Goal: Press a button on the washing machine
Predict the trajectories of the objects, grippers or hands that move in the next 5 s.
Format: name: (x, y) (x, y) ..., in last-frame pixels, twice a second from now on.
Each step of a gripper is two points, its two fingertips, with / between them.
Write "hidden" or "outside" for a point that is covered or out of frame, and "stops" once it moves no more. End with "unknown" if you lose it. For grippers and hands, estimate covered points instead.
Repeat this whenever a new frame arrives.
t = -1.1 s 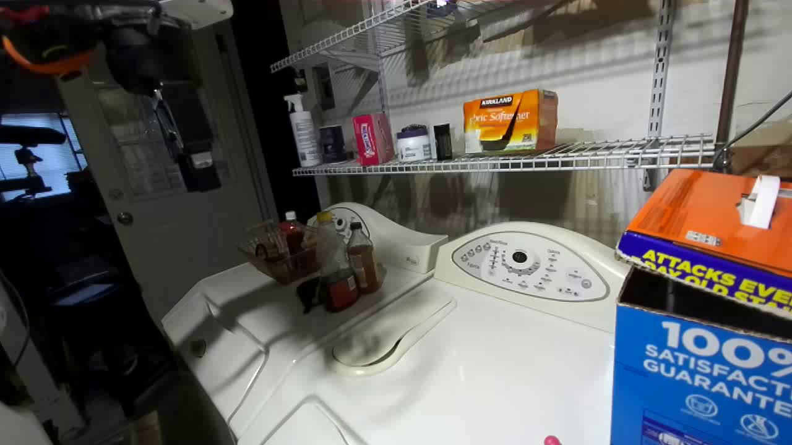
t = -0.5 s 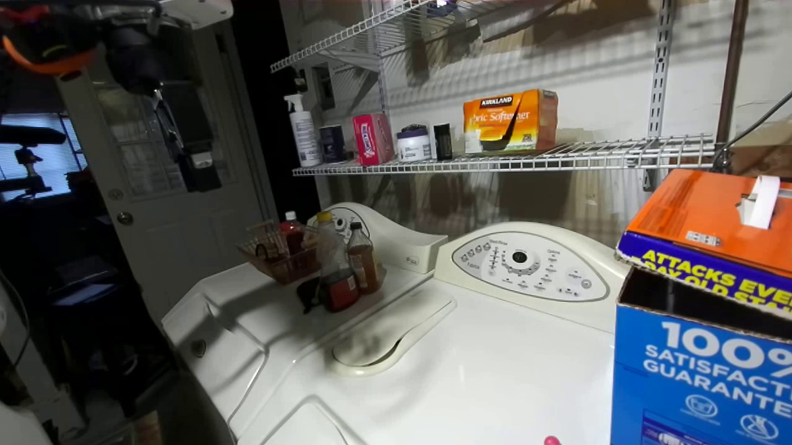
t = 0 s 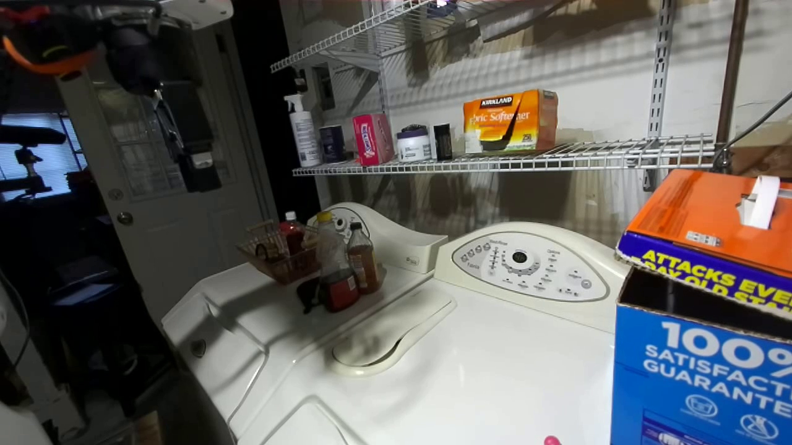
gripper: (213, 188)/(202, 190) (213, 188)/(202, 190) (213, 188)/(202, 190) (213, 188)/(202, 190) (275, 177)/(252, 182) (368, 204)/(329, 205) (417, 223)/(377, 219) (461, 242)/(421, 237) (494, 257)/(454, 250) (493, 256)/(453, 250) (498, 264)/(465, 258)

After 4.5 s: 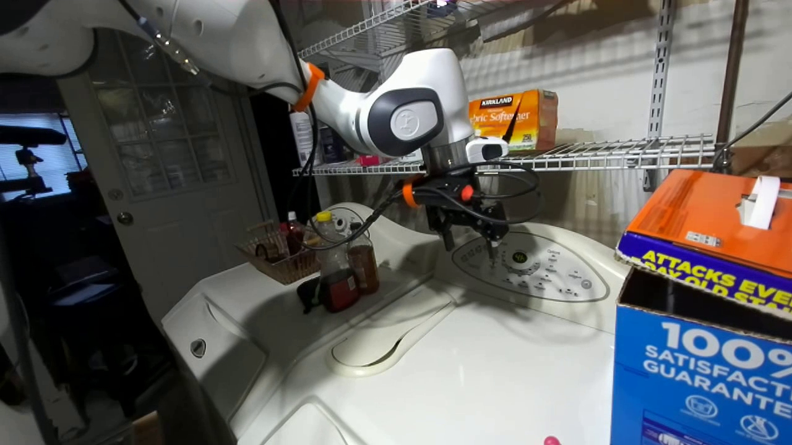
gripper: (493, 256)/(453, 250) (497, 263)/(463, 257) (510, 278)/(497, 276) (521, 284)/(520, 284) (531, 293)/(530, 293) (540, 294)/(540, 294) (541, 293)/(541, 293) (541, 293)/(540, 293) (540, 293)/(540, 293) (532, 296)/(531, 296) (524, 276)/(503, 270)

